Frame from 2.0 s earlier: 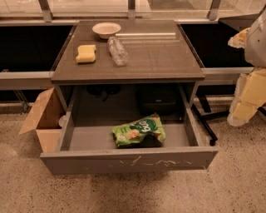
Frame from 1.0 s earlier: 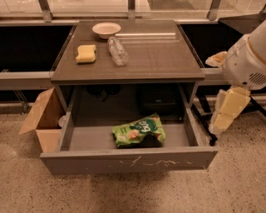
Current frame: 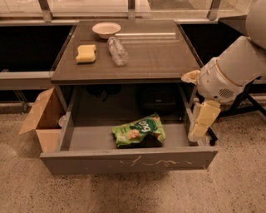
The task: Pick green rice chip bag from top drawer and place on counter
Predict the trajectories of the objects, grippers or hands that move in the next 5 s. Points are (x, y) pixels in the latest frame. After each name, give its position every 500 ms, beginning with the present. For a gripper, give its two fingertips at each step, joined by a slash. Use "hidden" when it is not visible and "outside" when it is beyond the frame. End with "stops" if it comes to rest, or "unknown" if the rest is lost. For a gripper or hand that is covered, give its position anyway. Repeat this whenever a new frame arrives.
robot gripper: (182, 78)/(192, 139) (164, 82)/(181, 136) (147, 86)/(171, 133) (137, 92)/(161, 135) (129, 98)/(153, 138) (125, 103)/(148, 142) (123, 107)/(145, 145) (123, 110)/(144, 145) (124, 115)/(143, 145) (126, 119)/(138, 140) (132, 119)/(139, 134)

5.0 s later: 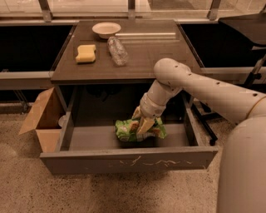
green rice chip bag: (140, 129) (149, 116) (164, 98) (168, 90) (180, 67) (183, 54) (186, 42) (184, 34) (180, 33) (174, 41) (170, 46)
robot gripper: (132, 119)/(139, 134) (142, 104)/(148, 120) (157, 84)/(165, 104) (161, 76)/(168, 96) (173, 52)/(181, 72) (175, 40)/(183, 59) (177, 27)/(185, 46) (176, 20)/(182, 39) (175, 20)/(180, 39) (170, 29)/(175, 47) (167, 33)/(171, 51)

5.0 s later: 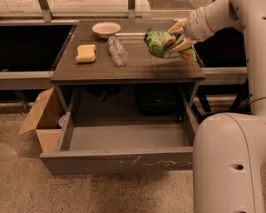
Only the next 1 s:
green rice chip bag: (170, 46) (169, 58) (168, 62)
robot gripper: (167, 33)/(171, 51) (165, 31)/(171, 57) (168, 16)/(180, 67)

